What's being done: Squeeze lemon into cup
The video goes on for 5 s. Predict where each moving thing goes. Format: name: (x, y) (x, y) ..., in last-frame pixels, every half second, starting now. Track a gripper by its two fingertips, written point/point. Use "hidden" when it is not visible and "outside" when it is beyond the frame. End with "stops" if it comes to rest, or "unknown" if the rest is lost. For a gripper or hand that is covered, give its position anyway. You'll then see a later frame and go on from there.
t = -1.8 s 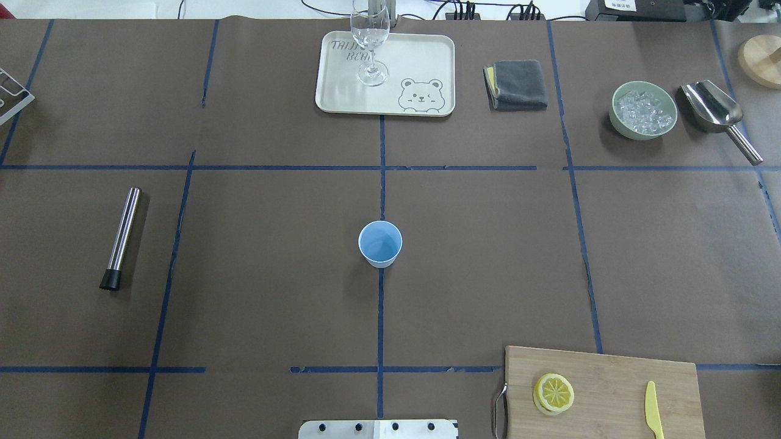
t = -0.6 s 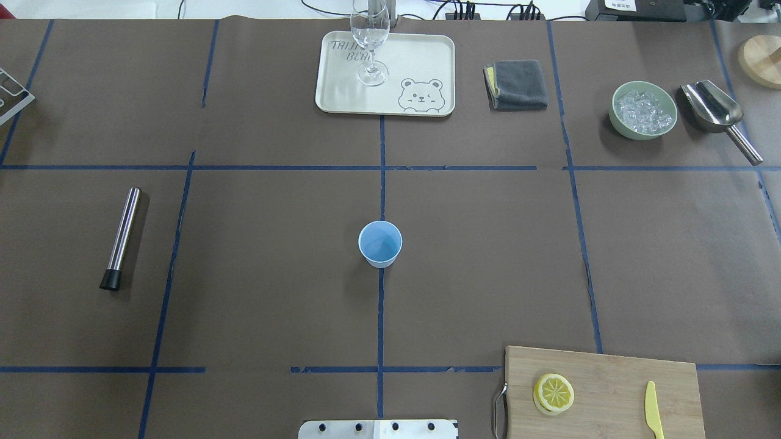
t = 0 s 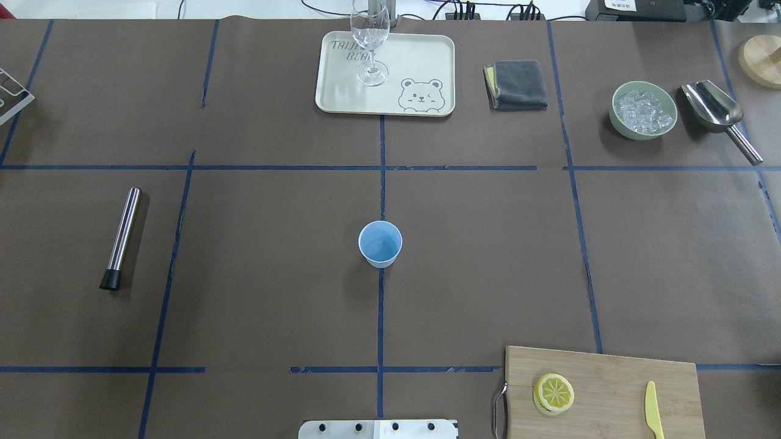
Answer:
robot's right gripper: outside (763, 206)/outside (651, 257)/(698, 247) (573, 333)/(622, 329) (540, 385)/(590, 379) (527, 388)/(576, 382) (529, 391)/(578, 385) (530, 395)/(577, 389) (538, 393)/(570, 389) (537, 392)/(570, 388) (545, 390)/(566, 387)

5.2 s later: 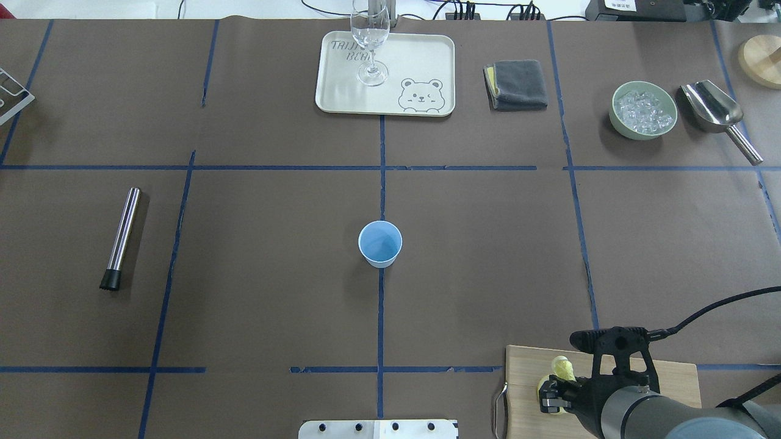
lemon slice: (563, 371) (552, 356) hidden hidden hidden hidden (379, 248) stops
robot's right gripper: (552, 382)/(564, 381) (513, 356)/(525, 356) (428, 289)/(441, 290) (369, 240)/(380, 241) (368, 230)/(374, 230) (365, 233)/(392, 233) (352, 234)/(402, 232) (374, 209)/(425, 204) (463, 150)/(512, 136) (603, 100)/(648, 81) (774, 145)/outside

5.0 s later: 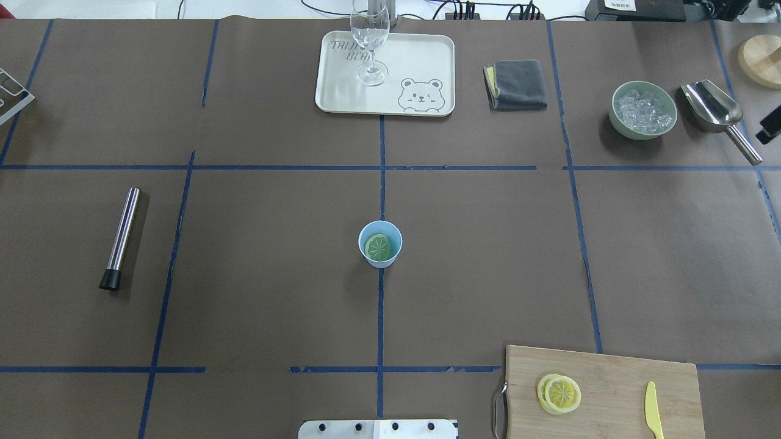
steel muddler with black tip: (121, 239) (121, 239) (121, 239) (121, 239) (121, 239) (121, 239) (121, 239) (120, 239) (120, 240) (131, 232) (166, 187)
robot's left gripper: outside outside/(36, 122) (46, 143)/(84, 150) (81, 170)/(113, 175) (105, 183)/(137, 188) (113, 189)/(144, 195) (116, 193)/(147, 198) (120, 195)/(148, 199) (133, 198)/(146, 200) (145, 190)/(157, 193) (179, 139)/(191, 144)
robot's right gripper: (761, 141)/outside outside outside outside outside stops

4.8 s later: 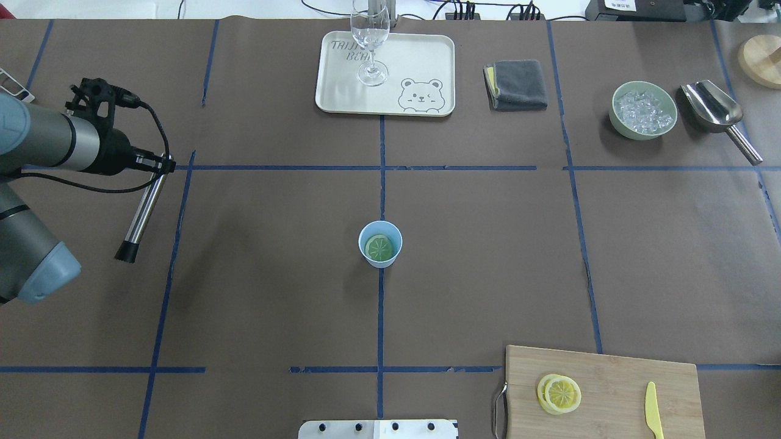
steel muddler with black tip: (145, 210) (203, 147) (259, 137) (322, 157) (371, 181) (381, 198) (384, 207) (386, 209) (356, 188) (326, 167) (280, 164)
robot's left gripper: (162, 164)/(174, 168) (221, 96)/(233, 102) (264, 74)/(275, 82) (332, 126)/(341, 137) (380, 134)/(389, 147) (389, 158)/(398, 171) (386, 176)/(395, 187) (394, 164)/(403, 176) (379, 104)/(389, 115) (362, 98)/(374, 106) (297, 115)/(308, 122)

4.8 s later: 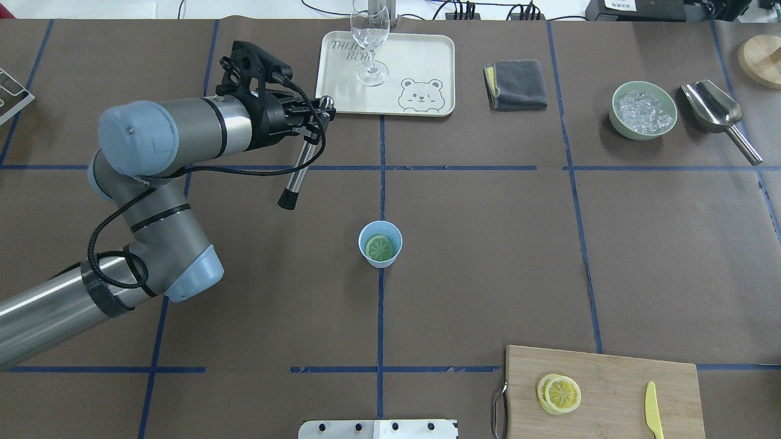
steel muddler with black tip: (306, 154) (232, 182) (170, 210) (128, 233) (109, 244) stops
robot's left gripper: (321, 107)/(332, 114) (250, 131)/(262, 137) (171, 166)/(185, 169) (129, 190)/(144, 191) (110, 202)/(125, 203) (99, 195)/(143, 201) (43, 148)/(94, 162) outside outside outside outside

